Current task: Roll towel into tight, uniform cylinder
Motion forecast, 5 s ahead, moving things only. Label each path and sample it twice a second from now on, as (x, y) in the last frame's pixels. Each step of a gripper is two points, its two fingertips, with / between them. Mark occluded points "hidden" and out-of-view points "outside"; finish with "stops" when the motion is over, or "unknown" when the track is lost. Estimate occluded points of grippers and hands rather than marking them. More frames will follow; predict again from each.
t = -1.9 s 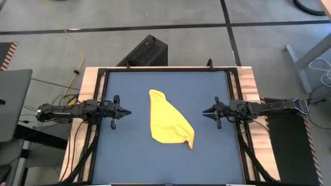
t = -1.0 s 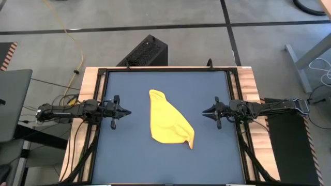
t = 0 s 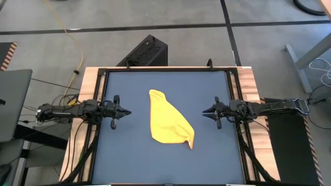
yellow towel: (169, 122) (169, 122) (169, 122) (169, 122) (169, 122) (169, 122) (169, 122) (170, 120) (171, 115) (169, 113) (165, 111)
robot's left gripper: (131, 113)/(131, 113) (131, 113)/(131, 113) (128, 102)/(128, 102) (139, 106)/(139, 106) (154, 128)/(154, 128) (158, 137)/(156, 141) (157, 135)/(155, 139) (164, 130)/(164, 130) (165, 99)/(165, 99) (158, 103)/(158, 103) (154, 98)/(154, 98)
robot's right gripper: (202, 116)/(202, 112) (202, 116)/(202, 112) (201, 108)/(201, 105) (200, 106)/(200, 103) (192, 118)/(192, 115) (179, 125)/(179, 121) (174, 127)/(173, 123) (179, 125)/(178, 121) (185, 117)/(184, 114) (177, 130)/(176, 125) (165, 132)/(163, 125)

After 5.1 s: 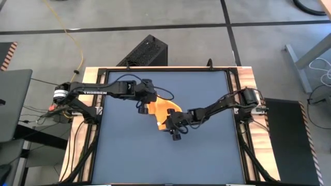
yellow towel: (164, 111) (164, 111) (165, 105) (166, 95) (167, 84) (168, 96) (168, 123) (168, 125) (168, 125) (168, 122) (171, 119)
robot's left gripper: (153, 98)/(153, 98) (154, 100)/(154, 100) (155, 105)/(155, 105) (155, 99)/(155, 99) (151, 66)/(151, 66) (149, 106)/(149, 106) (146, 135)/(146, 135) (138, 135)/(138, 137) (152, 125)/(152, 127) (152, 116)/(152, 116) (160, 98)/(160, 98)
robot's right gripper: (163, 131)/(162, 124) (161, 132)/(159, 126) (167, 129)/(167, 129) (177, 104)/(177, 103) (190, 56)/(190, 56) (193, 104)/(193, 104) (189, 135)/(189, 134) (187, 123)/(186, 117) (181, 108)/(181, 103) (185, 107)/(185, 107) (192, 106)/(192, 106)

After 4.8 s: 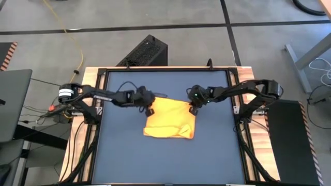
yellow towel: (171, 119) (172, 118) (172, 118) (171, 118) (173, 116) (179, 111) (181, 112) stops
robot's left gripper: (155, 101)/(155, 101) (163, 113)/(163, 113) (164, 120)/(164, 124) (161, 128)/(161, 131) (158, 128)/(157, 130) (147, 114)/(147, 114) (153, 120)/(153, 120) (179, 117)/(179, 121) (186, 117)/(185, 122) (186, 120)/(186, 121) (182, 123)/(182, 123)
robot's right gripper: (191, 105)/(192, 104) (191, 108)/(192, 107) (192, 105)/(193, 102) (181, 108)/(181, 105) (186, 102)/(186, 102) (202, 108)/(202, 108) (196, 108)/(197, 107) (199, 111)/(199, 110) (201, 113)/(202, 112) (204, 113)/(205, 112) (206, 113)/(206, 112)

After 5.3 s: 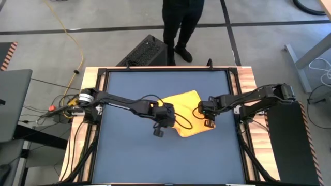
yellow towel: (184, 113) (182, 117) (182, 117) (182, 117) (182, 117) (178, 113) (175, 112) (173, 116) (175, 114) (178, 110) (182, 106)
robot's left gripper: (171, 124)/(171, 124) (159, 124)/(159, 124) (160, 123)/(160, 123) (160, 125)/(160, 125) (161, 126)/(161, 126) (158, 113)/(158, 113) (147, 71)/(147, 71) (142, 113)/(142, 113) (140, 139)/(140, 139) (148, 94)/(148, 94) (147, 95)/(147, 95)
robot's right gripper: (206, 117)/(206, 113) (208, 131)/(208, 127) (210, 140)/(208, 135) (209, 138)/(208, 134) (208, 135)/(208, 134) (201, 123)/(201, 123) (198, 76)/(198, 76) (203, 115)/(203, 115) (203, 141)/(203, 141) (195, 87)/(195, 87) (197, 90)/(197, 90)

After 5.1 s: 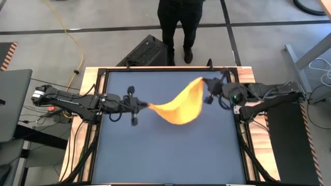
yellow towel: (183, 105) (174, 111) (173, 117) (173, 117) (172, 115) (171, 113) (171, 115) (172, 117) stops
robot's left gripper: (150, 104)/(150, 104) (149, 100)/(149, 100) (150, 107)/(150, 107) (148, 99)/(148, 99) (143, 74)/(143, 74) (137, 132)/(137, 132) (146, 117)/(146, 117) (146, 105)/(146, 105) (145, 104)/(146, 106) (143, 101)/(144, 104) (152, 111)/(153, 115)
robot's right gripper: (202, 80)/(202, 80) (197, 98)/(197, 98) (197, 109)/(197, 109) (196, 81)/(196, 81) (191, 75)/(191, 75) (200, 136)/(200, 136) (197, 126)/(197, 126) (200, 115)/(200, 114) (201, 113)/(202, 110) (200, 107)/(201, 103) (192, 114)/(192, 110)

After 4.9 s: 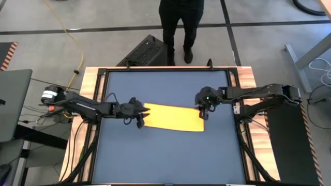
yellow towel: (172, 118) (172, 118) (169, 117) (166, 113) (165, 115) (165, 115) (165, 115) (164, 115) (162, 116) (161, 119) (161, 119)
robot's left gripper: (149, 110)/(150, 113) (160, 119)/(160, 123) (152, 117)/(153, 120) (143, 98)/(144, 102) (161, 113)/(162, 116) (179, 126)/(178, 130) (180, 132)/(178, 136) (176, 129)/(175, 131) (165, 124)/(165, 124) (165, 137)/(165, 137) (169, 146)/(168, 151)
robot's right gripper: (194, 110)/(194, 105) (193, 117)/(193, 113) (193, 114)/(193, 110) (188, 118)/(188, 114) (190, 117)/(190, 113) (196, 128)/(194, 124) (197, 124)/(195, 121) (193, 122)/(193, 122) (187, 129)/(187, 129) (181, 136)/(181, 136) (181, 137)/(181, 137)

